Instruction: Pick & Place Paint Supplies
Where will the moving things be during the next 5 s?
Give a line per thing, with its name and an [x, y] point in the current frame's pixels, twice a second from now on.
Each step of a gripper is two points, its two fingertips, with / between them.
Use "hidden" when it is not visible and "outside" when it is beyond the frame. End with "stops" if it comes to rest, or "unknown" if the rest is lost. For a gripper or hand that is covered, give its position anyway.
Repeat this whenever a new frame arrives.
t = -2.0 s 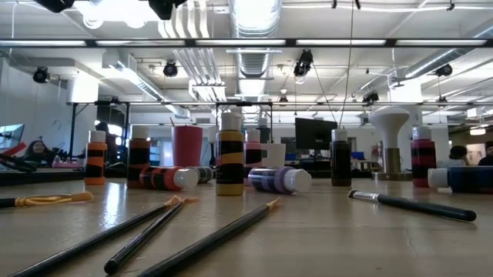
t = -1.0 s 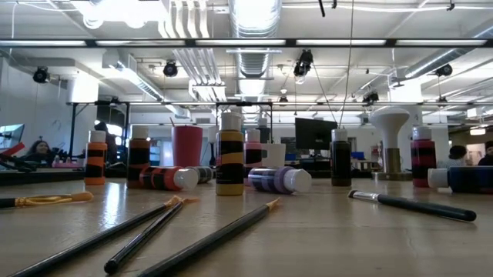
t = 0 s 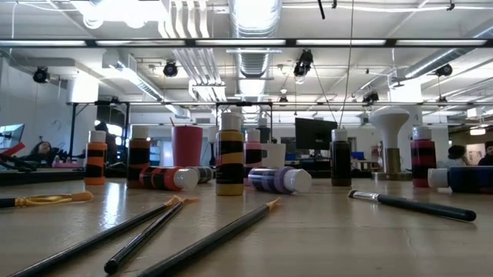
thin black paintbrush: [320, 7] [328, 5] [309, 7] [236, 15] [216, 28] [208, 45] [202, 70] [197, 89] [192, 107] [189, 124] [189, 133]
robot's left gripper: outside outside outside outside outside [212, 16]/[212, 16] [207, 47]/[207, 47] [201, 70]/[201, 70] [193, 87]/[193, 87] [194, 97]/[194, 97] [197, 115]/[197, 115]
robot's right gripper: outside outside outside outside [327, 22]/[328, 28] [328, 28]/[330, 31] [328, 28]/[329, 31] [327, 28]/[330, 32] [325, 35]/[328, 38] stops

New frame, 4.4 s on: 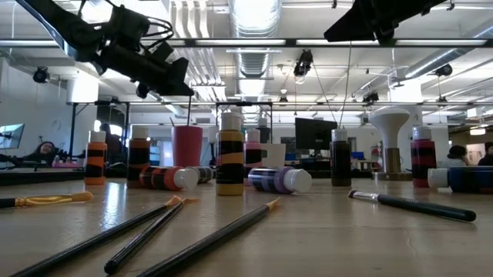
thin black paintbrush: [189, 122] [189, 131] [189, 139] [190, 148] [189, 149] stops
robot's left gripper: [192, 93]/[192, 93] [197, 112]/[197, 112] [195, 121]/[196, 121] [194, 119]/[198, 119] [199, 78]/[202, 75] [179, 56]/[182, 51] [158, 37]/[158, 28] [69, 5]/outside outside outside outside

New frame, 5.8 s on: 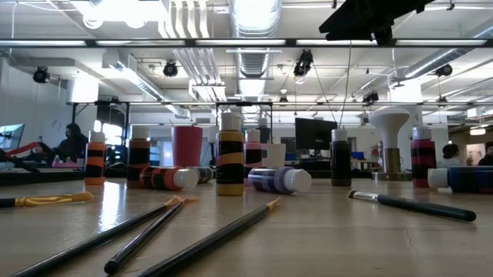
green paint bottle: hidden hidden hidden hidden hidden hidden hidden [197, 52] [229, 86] [246, 115] [245, 131]
robot's left gripper: outside outside outside outside outside outside [42, 36]/[39, 25] [175, 26]/[176, 17] [226, 63]/[229, 59] [229, 95]/[233, 93] [234, 109]/[239, 107]
robot's right gripper: [320, 32]/[326, 38] [319, 31]/[326, 39] [320, 32]/[326, 38] [319, 31]/[326, 39] [320, 32]/[326, 38] [320, 32]/[325, 38] [321, 34]/[325, 38] [320, 33]/[326, 40] [327, 22]/[334, 27] [330, 42]/[336, 45] [330, 47]/[338, 49]

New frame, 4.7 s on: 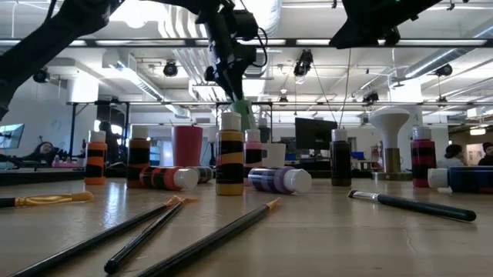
green paint bottle: [245, 122] [246, 137] [246, 140] [247, 141] [251, 142] stops
robot's left gripper: [233, 100]/[237, 98] [234, 115]/[238, 114] [234, 118]/[238, 117] [235, 125]/[240, 125] [236, 115]/[244, 115] [221, 77]/[230, 76] [215, 19]/[225, 15] [191, 26]/[198, 17] [175, 31]/[179, 17] [184, 10]/outside [188, 28]/[180, 2]
robot's right gripper: [330, 45]/[336, 47] [330, 49]/[338, 50] [331, 49]/[338, 50] [331, 49]/[338, 50] [331, 48]/[338, 50] [331, 48]/[337, 49] [331, 45]/[336, 46] [332, 45]/[334, 46] [333, 52]/[335, 53] [330, 59]/[333, 61] [330, 49]/[331, 52]

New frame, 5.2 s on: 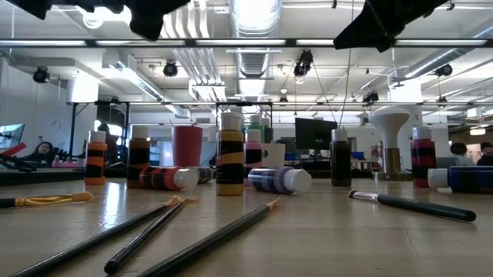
robot's left gripper: outside outside [168, 7]/outside [170, 2]/outside [171, 3]/outside [172, 1]/outside [171, 4]/outside [153, 42]/[145, 20] [98, 106]/[92, 87] [95, 140]/[100, 139] [79, 163]/[85, 166]
robot's right gripper: [334, 46]/[335, 48] [346, 62]/[347, 65] [353, 69]/[354, 73] [356, 84]/[359, 88] [329, 72]/[331, 75] [310, 63]/[312, 65] [311, 38]/[312, 40] [363, 83]/[364, 84] [356, 83]/[357, 85] stops

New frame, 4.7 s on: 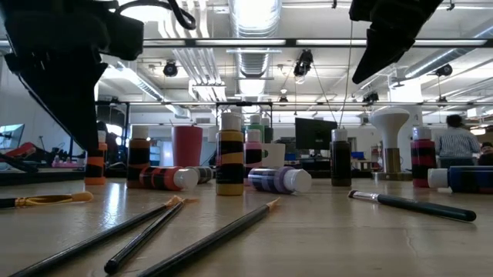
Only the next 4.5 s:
paintbrush with gold ferrule: [42, 200] [42, 200] [42, 200] [41, 200] [34, 197] [66, 84] [136, 38] [186, 49] [193, 62] [192, 65]
robot's left gripper: [87, 147]/[92, 148] [85, 169]/[91, 171] [75, 201]/[79, 208] [72, 206]/[74, 210] [70, 198]/[70, 198] [137, 52]/[137, 51] outside [204, 14]/[204, 14] [199, 25]/[199, 25] [196, 30]/[196, 30]
robot's right gripper: [354, 82]/[355, 83] [354, 82]/[354, 83] [354, 83]/[355, 85] [357, 88]/[357, 89] [359, 92]/[359, 92] [359, 93]/[360, 93] [356, 91]/[356, 92] [351, 93]/[354, 93] [342, 91]/[344, 92] [342, 91]/[344, 92]

